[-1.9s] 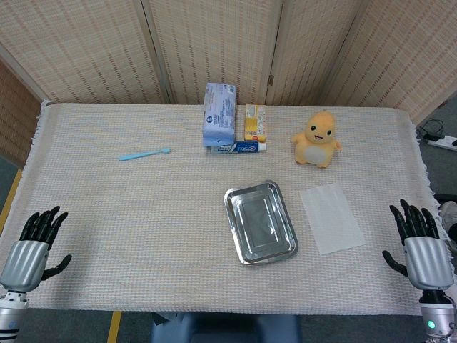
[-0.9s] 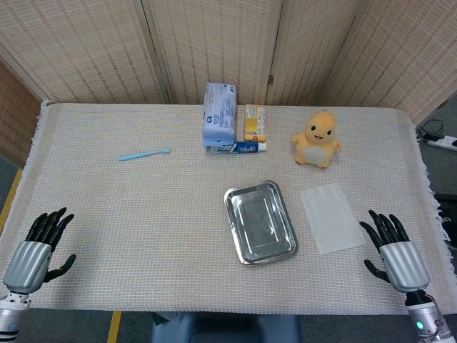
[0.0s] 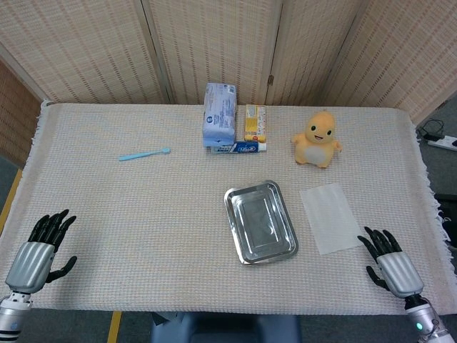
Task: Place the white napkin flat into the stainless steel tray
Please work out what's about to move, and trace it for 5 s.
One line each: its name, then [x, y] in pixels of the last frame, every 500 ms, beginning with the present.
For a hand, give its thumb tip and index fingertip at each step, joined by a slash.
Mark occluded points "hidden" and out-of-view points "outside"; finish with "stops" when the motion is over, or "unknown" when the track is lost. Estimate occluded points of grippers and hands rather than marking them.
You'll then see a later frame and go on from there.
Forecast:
left robot hand: [76, 257]/[76, 217] [75, 255]/[75, 215] [76, 255]/[75, 215] [74, 254]/[74, 214] [71, 251]/[70, 211] [68, 250]/[63, 209] [64, 249]/[55, 207] [60, 248]/[50, 206] stops
right robot hand: [368, 267]/[358, 237] [360, 259]/[348, 228] [356, 254]/[343, 223] [352, 251]/[339, 221] [350, 248]/[337, 216] [347, 248]/[335, 215] [347, 249]/[336, 220] [344, 248]/[336, 224] [343, 247]/[337, 230] [342, 245]/[338, 231] [341, 240]/[338, 228]

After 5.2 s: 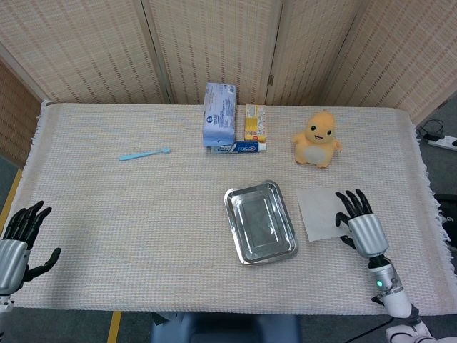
white napkin: [326, 213] [319, 201] [291, 192] [265, 205] [260, 217] [257, 222] stops
right robot hand: [341, 237]/[338, 226] [335, 221]/[333, 209] [310, 211]/[307, 199] [285, 226]/[281, 213] [280, 241]/[275, 228] [276, 248]/[268, 232] [274, 252]/[261, 224] [273, 254]/[257, 215] stops

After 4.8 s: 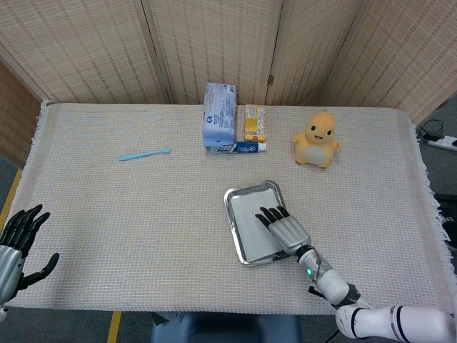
right robot hand: [276, 254]/[256, 215] [275, 253]/[257, 215] [271, 252]/[252, 215] [271, 252]/[251, 216] [275, 252]/[254, 216] [278, 251]/[255, 215] [281, 249]/[255, 214] [278, 238]/[255, 206] [277, 222]/[261, 198] [274, 217]/[260, 197] [264, 209]/[252, 190]

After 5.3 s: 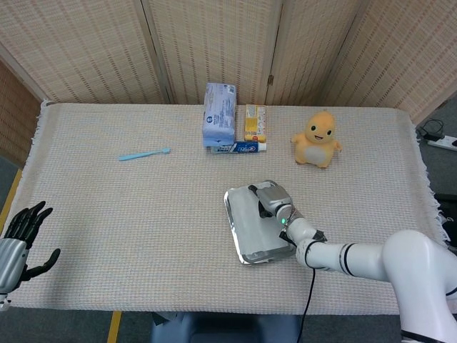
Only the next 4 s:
left robot hand: [59, 249]/[52, 208] [58, 249]/[52, 208] [59, 250]/[53, 209] [61, 250]/[56, 209] [62, 251]/[57, 210] [62, 252]/[57, 211] [63, 251]/[58, 210] [64, 251]/[60, 211] [66, 252]/[64, 212]
right robot hand: [260, 205]/[249, 187] [257, 208]/[246, 191] [258, 215]/[245, 198] [263, 234]/[246, 219] [267, 257]/[248, 243] [270, 262]/[251, 249] [270, 258]/[251, 245] [292, 245]/[275, 224] [332, 225]/[320, 194]

